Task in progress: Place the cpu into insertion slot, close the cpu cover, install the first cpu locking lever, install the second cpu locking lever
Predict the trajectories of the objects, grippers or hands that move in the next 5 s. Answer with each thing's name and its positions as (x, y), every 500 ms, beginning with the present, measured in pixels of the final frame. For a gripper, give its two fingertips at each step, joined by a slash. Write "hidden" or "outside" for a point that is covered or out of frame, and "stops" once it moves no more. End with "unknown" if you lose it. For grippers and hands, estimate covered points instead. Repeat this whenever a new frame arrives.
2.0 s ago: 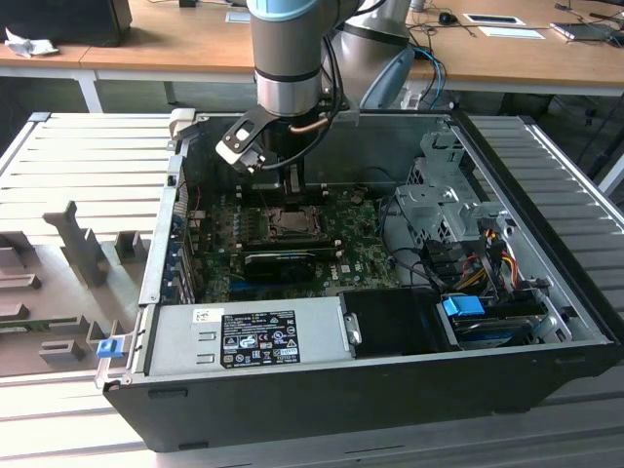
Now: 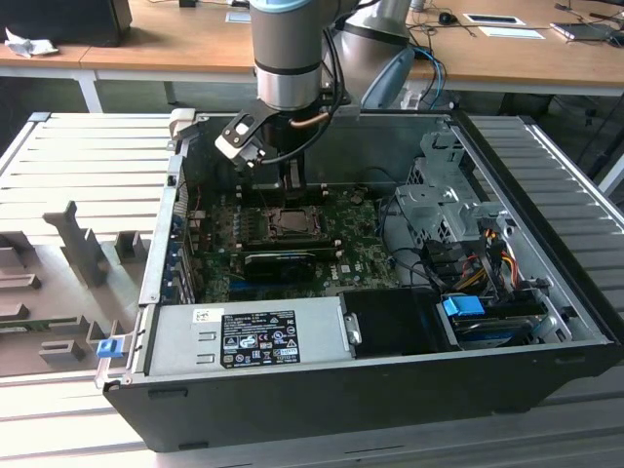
gripper: (295, 217)/(295, 216) (295, 214)/(295, 213) (295, 210)/(295, 210) (295, 205)/(295, 205) stops

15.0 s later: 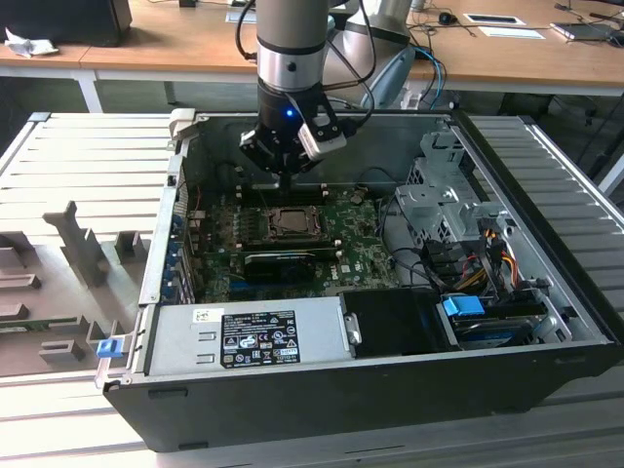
gripper: (288, 200)/(287, 200) (289, 201)/(288, 201) (285, 201)/(285, 201) (281, 202)/(281, 202) (271, 202)/(271, 202) (264, 202)/(263, 202) (259, 202)/(259, 202) (252, 202)/(251, 202) (247, 202)/(247, 202) stops

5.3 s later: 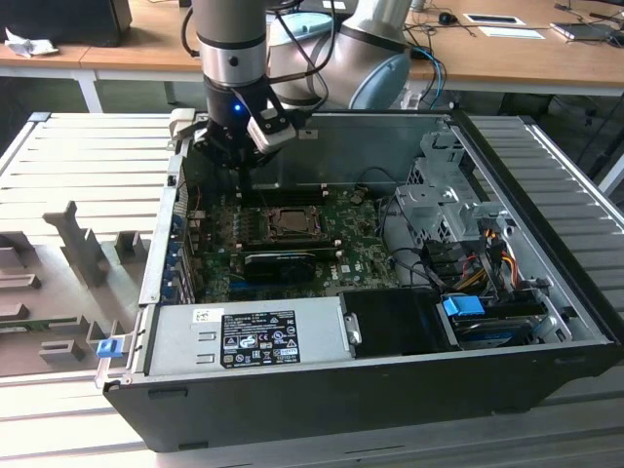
metal CPU locking lever: (263, 198) (263, 198) (263, 198) (264, 198) (265, 197) (266, 196) (267, 196) (268, 196) (269, 196) (272, 196) (278, 197)
gripper: (246, 197)/(246, 197) (246, 196)/(245, 196) (246, 195)/(246, 195) (250, 195)/(250, 195) (256, 194)/(256, 194) (259, 194)/(259, 194) (260, 194)/(260, 194) (262, 194)/(262, 194) (264, 194)/(264, 194) stops

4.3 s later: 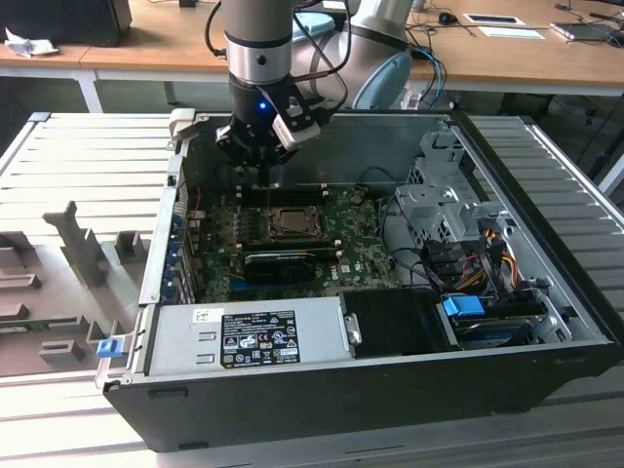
metal CPU locking lever: (269, 196) (275, 197) (281, 198) (288, 199) stops
gripper: (265, 194)/(265, 194) (268, 194)/(267, 194) (269, 194)/(269, 194) (274, 194)/(274, 194) (278, 195)/(278, 195) (281, 195)/(281, 196) (282, 195)/(281, 195) (283, 197)/(282, 197) (287, 202)/(286, 202) (290, 202)/(290, 202) (292, 201)/(292, 201)

